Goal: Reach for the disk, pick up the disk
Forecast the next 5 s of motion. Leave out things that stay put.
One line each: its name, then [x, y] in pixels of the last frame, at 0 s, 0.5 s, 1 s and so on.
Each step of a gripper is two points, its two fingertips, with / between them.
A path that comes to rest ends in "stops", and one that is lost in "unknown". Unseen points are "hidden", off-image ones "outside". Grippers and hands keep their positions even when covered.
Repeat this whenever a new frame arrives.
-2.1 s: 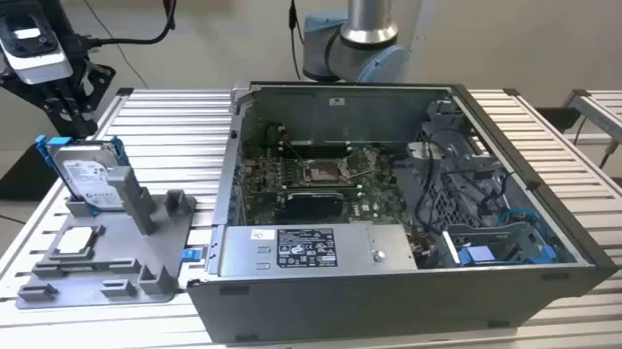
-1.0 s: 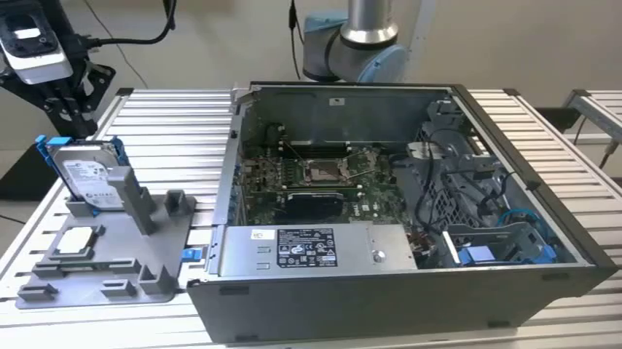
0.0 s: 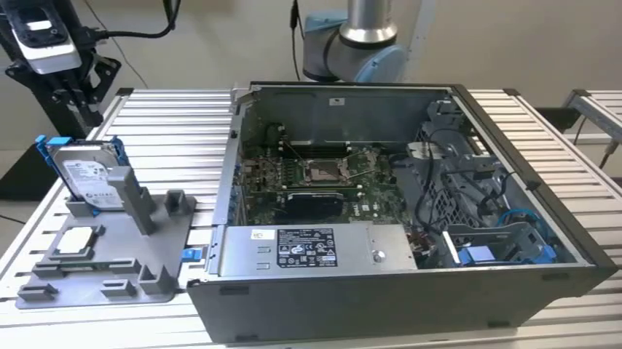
gripper: [98, 123]/[98, 123] [101, 117]/[101, 117] [90, 117]/[90, 117] [77, 119]/[77, 119] [65, 121]/[65, 121] [58, 127]/[58, 127] stops

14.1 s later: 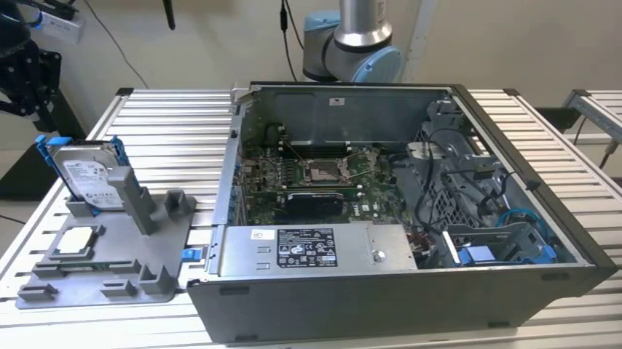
gripper: [52, 130]/[52, 130] [52, 130]/[52, 130] [52, 131]/[52, 131] [53, 131]/[53, 131] [54, 132]/[54, 132] [65, 106]/[36, 141] [67, 108]/[39, 142] [70, 113]/[43, 147] [72, 118]/[46, 152] [75, 123]/[49, 158] [77, 128]/[52, 163]

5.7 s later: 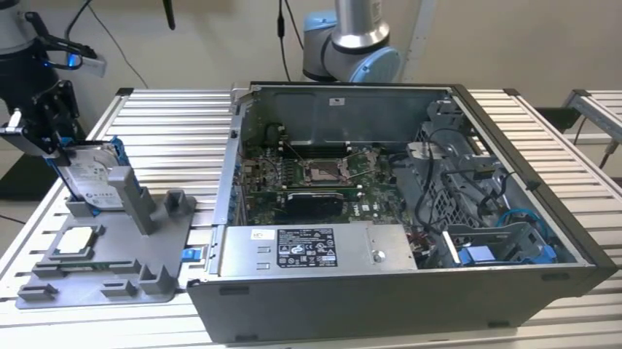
gripper: [80, 134]/[56, 169] [83, 138]/[59, 174] [85, 143]/[63, 178] [88, 146]/[66, 182] [89, 148]/[67, 184] [86, 158]/[74, 178] [83, 171]/[83, 171] stops

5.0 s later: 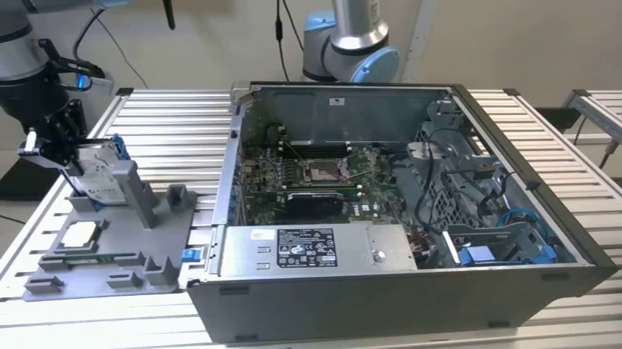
hard disk in blue caddy: [94, 172] [94, 172] [94, 172] [95, 171] [95, 171] [95, 171] [94, 169] [93, 166] [91, 162] [89, 159] [89, 157]
gripper: [84, 169]/[84, 169] [84, 169]/[84, 169] [84, 170]/[84, 170] [84, 168]/[84, 168] [84, 168]/[84, 168] [84, 168]/[84, 168] [84, 167]/[84, 167] [82, 164]/[82, 164] [79, 160]/[79, 160] [78, 157]/[78, 157] [76, 155]/[76, 155]

